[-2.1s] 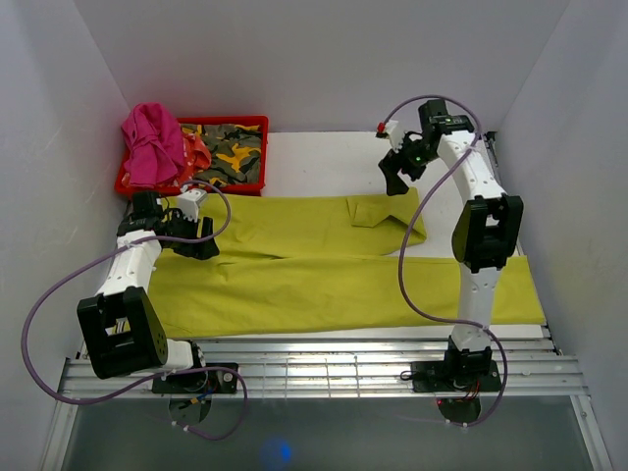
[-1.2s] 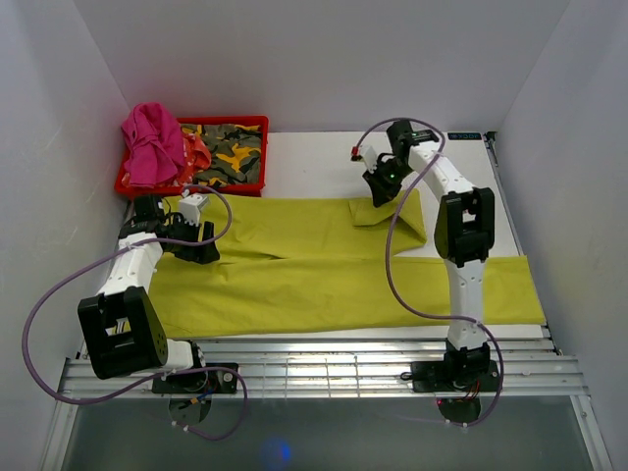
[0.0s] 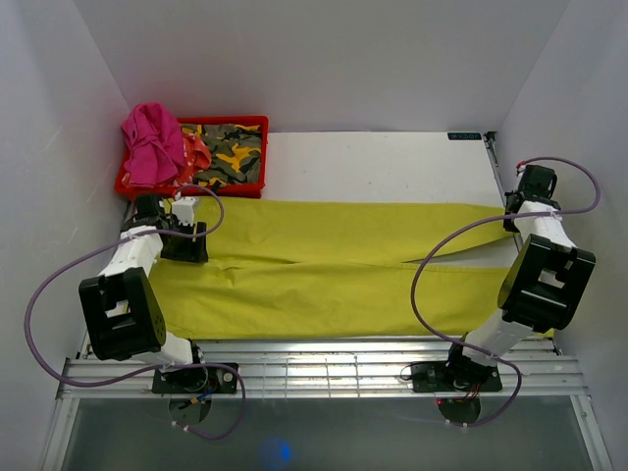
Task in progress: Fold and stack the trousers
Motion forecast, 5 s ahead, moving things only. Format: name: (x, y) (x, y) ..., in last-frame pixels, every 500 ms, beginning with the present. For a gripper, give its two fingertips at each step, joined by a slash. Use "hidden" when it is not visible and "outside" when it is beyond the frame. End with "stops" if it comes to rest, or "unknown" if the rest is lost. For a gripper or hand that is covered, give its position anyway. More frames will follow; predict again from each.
yellow trousers: (330, 270) (330, 270) (331, 276) (333, 289) (334, 290) (334, 290) (334, 290) (333, 288) (329, 278) (322, 264) (314, 250)
robot's left gripper: (186, 256)/(207, 259) (173, 227)/(194, 231) (186, 262)/(195, 264) (160, 250)/(179, 259) (157, 206)/(171, 219) (172, 212)/(181, 227) (175, 230)/(175, 230) (175, 229)/(175, 229) (170, 197)/(170, 197) (165, 185)/(165, 185) (153, 167)/(153, 167)
robot's right gripper: (517, 230)/(520, 230) (469, 221)/(496, 216) (431, 248)/(444, 241) (441, 281)/(452, 266) (467, 233)/(482, 212) (482, 235)/(497, 215) (482, 238)/(495, 218) (487, 234)/(490, 230) (484, 205)/(484, 205) (491, 191)/(491, 191) (490, 174)/(490, 174)

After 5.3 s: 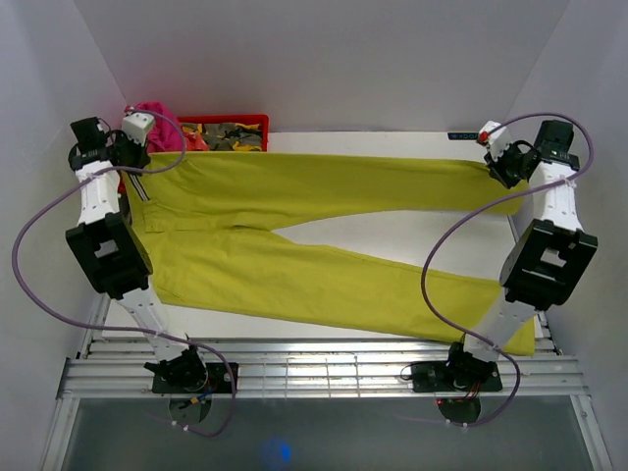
yellow trousers: (309, 240) (327, 271) (326, 280) (326, 282) (325, 282) (322, 280) (320, 278) (317, 281) (314, 282) stops
robot's left gripper: (147, 159)/(147, 159) (138, 222)/(138, 222) (143, 278)/(143, 278) (134, 260)/(134, 260) (143, 310)/(143, 310) (141, 297)/(141, 297) (143, 286)/(143, 286) (135, 296)/(135, 296) (110, 267)/(134, 284) (168, 232)/(183, 249) (230, 231)/(241, 244)
robot's right gripper: (493, 174)/(493, 174) (509, 234)/(509, 234) (497, 282)/(497, 282) (509, 263)/(509, 263) (493, 317)/(493, 317) (490, 298)/(490, 298) (516, 275)/(516, 275) (493, 322)/(493, 322) (538, 304)/(558, 276) (511, 269)/(524, 238) (400, 239)/(409, 217)

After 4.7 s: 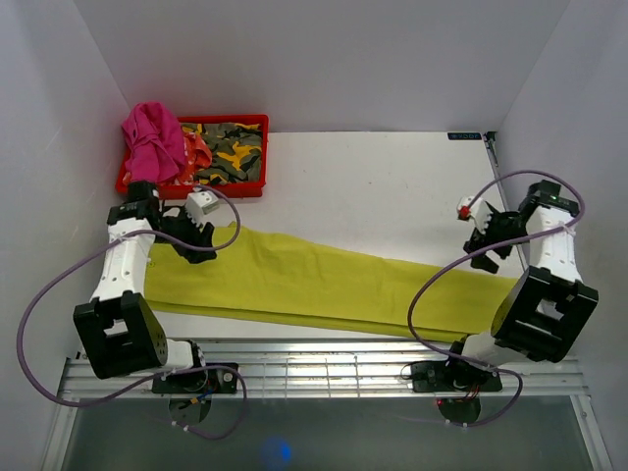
yellow trousers: (312, 283) (312, 283) (312, 283) (312, 283) (312, 283) (311, 275) (310, 264) stops
robot's left gripper: (205, 242)/(216, 255) (236, 224)/(247, 236) (289, 273)/(295, 287) (294, 271)/(300, 279) (288, 249)/(294, 257) (281, 272)/(287, 279) (277, 246)/(284, 250) (270, 251)/(276, 260) (267, 260)/(274, 271) (266, 261)/(273, 273) (266, 279)/(271, 288)
robot's right gripper: (472, 265)/(483, 238) (372, 234)/(380, 215) (448, 281)/(464, 270) (444, 250)/(461, 242) (456, 264)/(470, 250) (456, 310)/(469, 299) (450, 263)/(464, 253) (502, 251)/(512, 240) (505, 274)/(510, 260) (506, 280)/(509, 268) (510, 269)/(510, 269)

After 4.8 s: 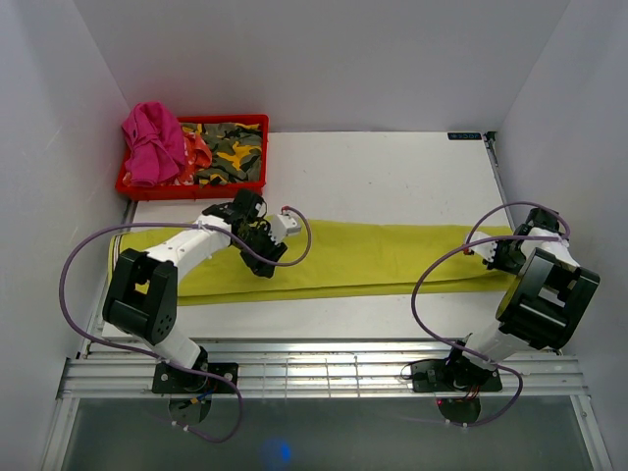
robot's left gripper: (265, 265)/(272, 276) (267, 284)/(270, 292) (267, 282)/(267, 282) (263, 281)/(263, 281) (262, 296)/(262, 296) (261, 275)/(261, 275) (261, 301)/(261, 301) (263, 288)/(267, 296) (270, 280)/(274, 288) (268, 302)/(268, 302) (271, 302)/(271, 302)
robot's right gripper: (509, 271)/(510, 270) (511, 268)/(511, 268) (512, 267)/(512, 267) (517, 267)/(517, 267) (507, 286)/(507, 286) (519, 272)/(519, 272) (510, 293)/(510, 293) (516, 284)/(516, 284) (521, 278)/(521, 278) (522, 275)/(522, 275) (532, 266)/(532, 266)

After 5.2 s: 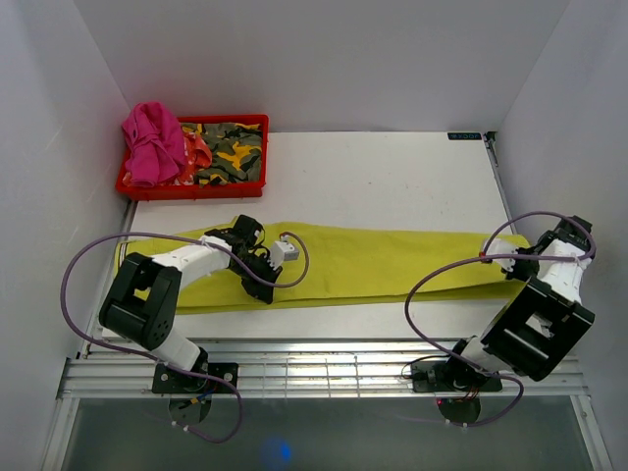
yellow trousers: (315, 267) (315, 267) (319, 267) (319, 267) (319, 267) (323, 266) (331, 260) stops
robot's left gripper: (271, 302)/(271, 302) (269, 301)/(269, 301) (257, 295)/(257, 295) (252, 310)/(254, 314) (219, 268)/(230, 275) (205, 290)/(213, 293) (216, 261)/(225, 264) (183, 217)/(195, 220) (140, 264)/(152, 260) (135, 285)/(149, 279) (125, 288)/(142, 281)
robot's right gripper: (530, 280)/(530, 280) (521, 291)/(521, 291) (527, 291)/(527, 291) (525, 299)/(534, 277) (454, 257)/(458, 236) (401, 272)/(404, 261) (399, 253)/(403, 243) (317, 221)/(322, 205) (268, 292)/(266, 278) (257, 296)/(257, 283) (257, 289)/(257, 289)

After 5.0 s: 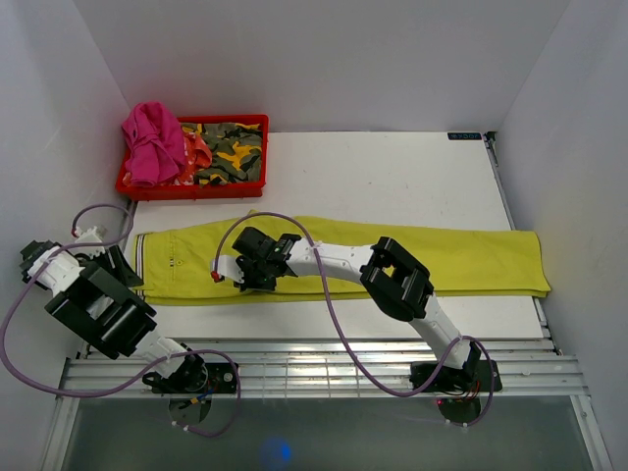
robot's left gripper: (125, 289)/(142, 281) (138, 288)/(147, 284) (127, 290)/(142, 283) (139, 287)/(141, 286) (136, 287)/(136, 287) (140, 305)/(140, 305) (140, 305)/(140, 305) (106, 261)/(132, 261) (200, 199)/(214, 204) (239, 210)/(251, 214) (247, 210)/(247, 210)
robot's right gripper: (257, 289)/(257, 289) (256, 291)/(256, 289) (256, 290)/(256, 290) (256, 290)/(256, 290) (257, 290)/(257, 290) (258, 289)/(258, 289) (260, 297)/(260, 297) (263, 307)/(264, 286) (302, 241)/(307, 234) (318, 274)/(322, 264) (319, 276)/(322, 265)

